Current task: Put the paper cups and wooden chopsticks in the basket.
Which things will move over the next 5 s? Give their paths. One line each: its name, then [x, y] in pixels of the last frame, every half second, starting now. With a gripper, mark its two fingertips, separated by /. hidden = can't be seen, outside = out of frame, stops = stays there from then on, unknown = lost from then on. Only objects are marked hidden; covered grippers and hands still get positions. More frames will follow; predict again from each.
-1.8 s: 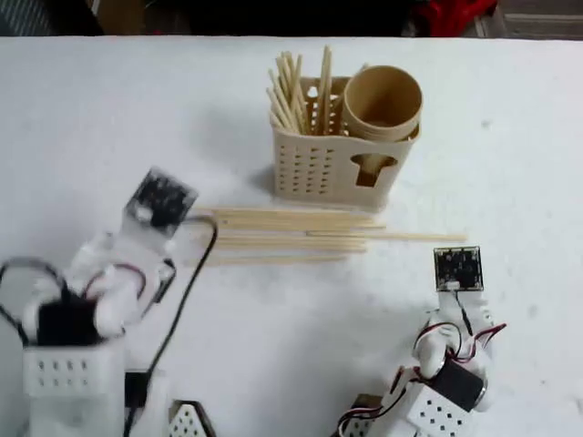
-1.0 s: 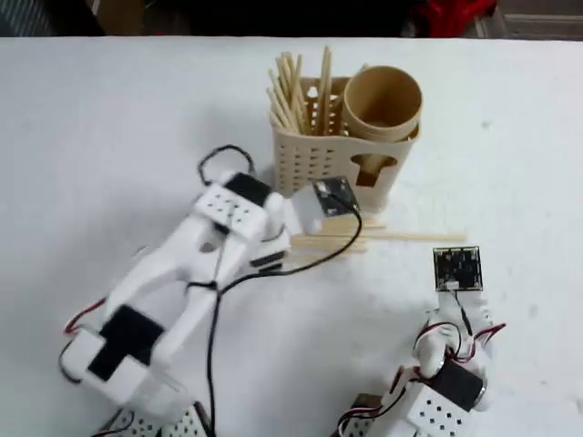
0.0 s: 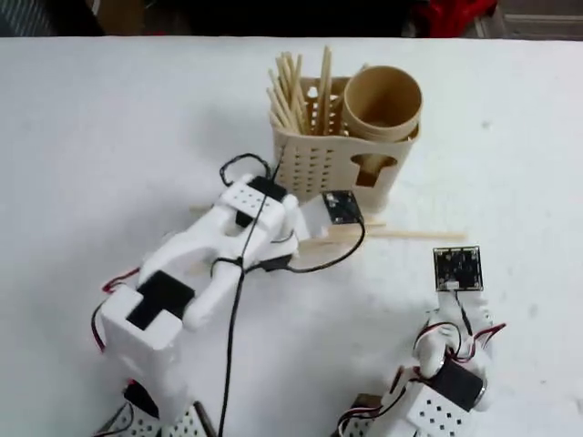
wooden chopstick: [268, 253] [292, 203] [339, 86] [317, 98] [303, 106] [301, 109] [299, 112] stops
left gripper: [283, 248]/[285, 256] [296, 199]/[300, 207] [332, 86]/[338, 94] [322, 57]/[338, 62] [311, 69]/[330, 76] [297, 145]/[310, 157] [284, 220]/[290, 237] [278, 249]/[282, 267] [278, 247]/[281, 264] [252, 220]/[259, 236] [215, 204]/[230, 218]

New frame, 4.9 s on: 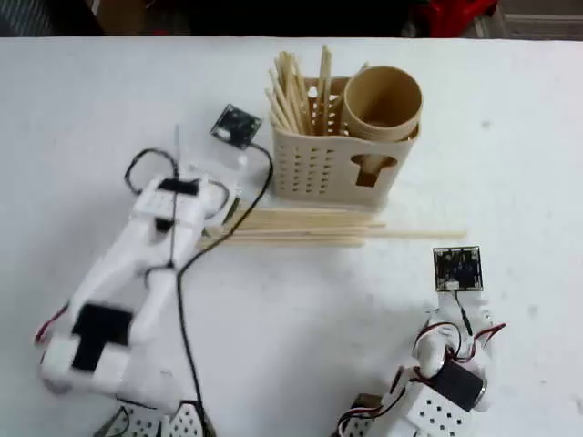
stack of brown paper cups: [379, 118] [386, 121] stops
wooden chopstick: [298, 114] [304, 119] [308, 122] stops
wooden chopstick: [282, 244] [284, 253] [285, 263] [287, 271] [287, 271] [287, 270] [287, 263] [287, 265] [288, 266] [292, 247] [299, 217]
wooden chopstick: [281, 238] [282, 247] [283, 258] [283, 267] [283, 267] [283, 265] [281, 258] stops
wooden chopstick: [276, 234] [276, 242] [275, 252] [273, 259] [273, 259] [273, 258] [271, 253] stops
wooden chopstick: [304, 226] [299, 235] [295, 246] [294, 252] [294, 252] [294, 250] [292, 243] stops
wooden chopstick: [295, 219] [296, 229] [298, 237] [299, 242] stops
wooden chopstick: [271, 212] [271, 226] [269, 240] [265, 249] stops
left gripper: [213, 198]/[230, 212] [220, 225]/[234, 239] [219, 244]/[231, 258] [236, 259]/[246, 274] [284, 267]/[290, 287] [310, 259]/[314, 278] [307, 252]/[310, 263] [301, 251]/[306, 267] [297, 252]/[303, 268] [300, 237]/[304, 249] [306, 206]/[310, 213]

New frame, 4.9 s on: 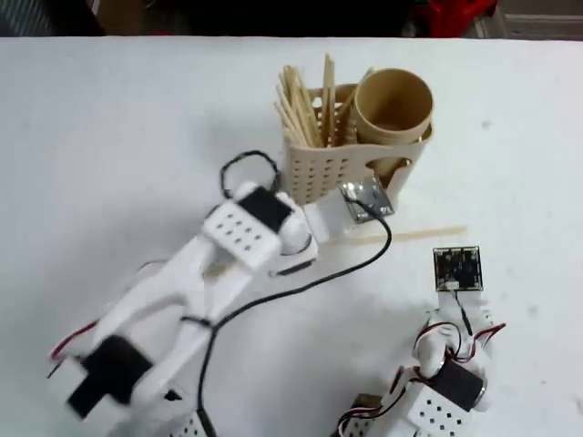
wooden chopstick: [296, 232] [311, 156] [325, 81] [319, 77] [317, 114] stops
left gripper: [302, 226]/[305, 233] [322, 126]/[328, 133] [343, 27]/[352, 33] [327, 3]/[340, 9] [290, 36]/[314, 43] [139, 126]/[163, 127] [145, 189]/[168, 189] [190, 207]/[209, 215] [235, 225]/[250, 241] [265, 239]/[276, 258] [270, 244]/[277, 258]
right gripper: [439, 319]/[449, 319] [439, 319]/[449, 319] [439, 319]/[449, 319] [439, 319]/[449, 319] [439, 319]/[449, 319] [436, 319]/[446, 318] [419, 318]/[429, 316] [429, 320]/[439, 319] [439, 323]/[449, 322] [445, 324]/[455, 324] [445, 324]/[455, 324]

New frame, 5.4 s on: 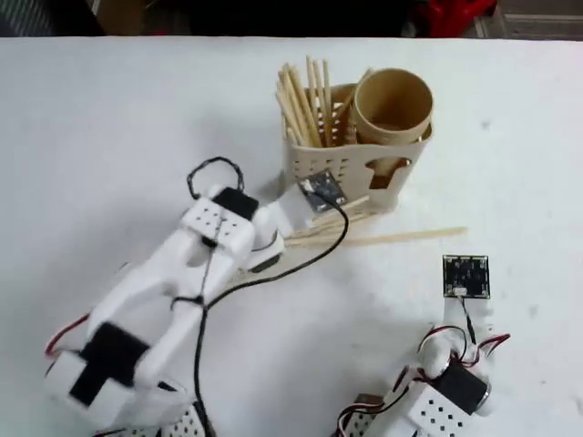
wooden chopstick: [282, 246] [251, 278] [254, 291] [254, 296] [253, 296] [255, 263] [275, 197] [300, 124] [325, 52] [305, 117] [308, 122]
wooden chopstick: [273, 244] [251, 272] [250, 276] [250, 281] [250, 289] [252, 259] hidden hidden hidden [202, 226] [180, 240]
wooden chopstick: [291, 231] [258, 267] [254, 270] stops
left gripper: [270, 242]/[274, 251] [241, 269]/[245, 280] [250, 266]/[256, 285] [275, 269]/[280, 291] [281, 275]/[284, 287] [281, 245]/[285, 253] [295, 176]/[301, 184] [313, 101]/[321, 107] [330, 25]/[342, 31] [288, 17]/[314, 25] [159, 105]/[183, 108]

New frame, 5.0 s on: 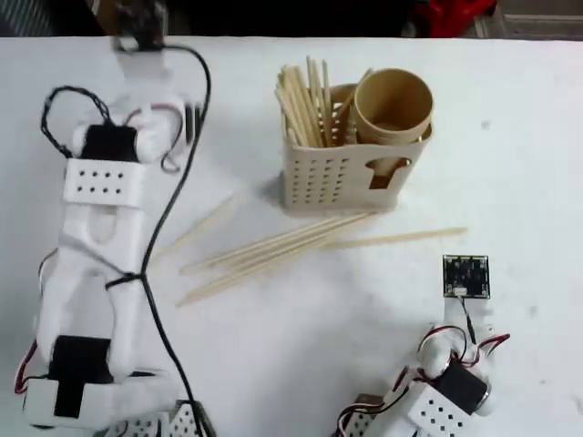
wooden chopstick: [180, 240] [180, 240] [180, 240] [180, 239] [180, 238] [195, 221] [267, 140] [339, 59] [334, 84] [321, 114] [319, 118]
left gripper: [159, 105]/[183, 108] [189, 179]/[209, 192] [196, 204]/[212, 217] [200, 211]/[213, 221] [203, 212]/[213, 220] [218, 198]/[225, 204] [278, 122]/[287, 128] [339, 46]/[350, 51] [350, 5]/[367, 11] [318, 105]/[334, 119] [299, 187]/[311, 206]

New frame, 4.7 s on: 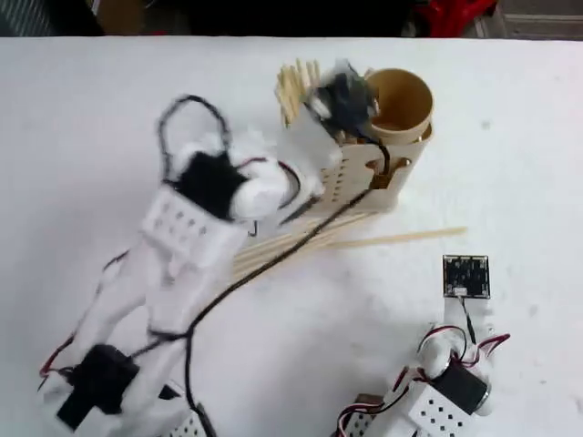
wooden chopstick: [253, 270] [253, 270] [253, 269] [253, 269] [255, 267] [268, 203] [309, 85] [342, 66] [350, 134] [350, 151] [350, 153]
wooden chopstick: [258, 245] [259, 247] [260, 249] [261, 250] [264, 255] stops
left gripper: [302, 173]/[315, 192] [297, 197]/[308, 215] [292, 220]/[301, 238] [287, 244]/[293, 260] [290, 249]/[294, 257] [293, 177]/[299, 184] [333, 45]/[343, 51] [364, 12]/[375, 18] [354, 42]/[373, 53] [319, 135]/[335, 151] [281, 241]/[291, 262]

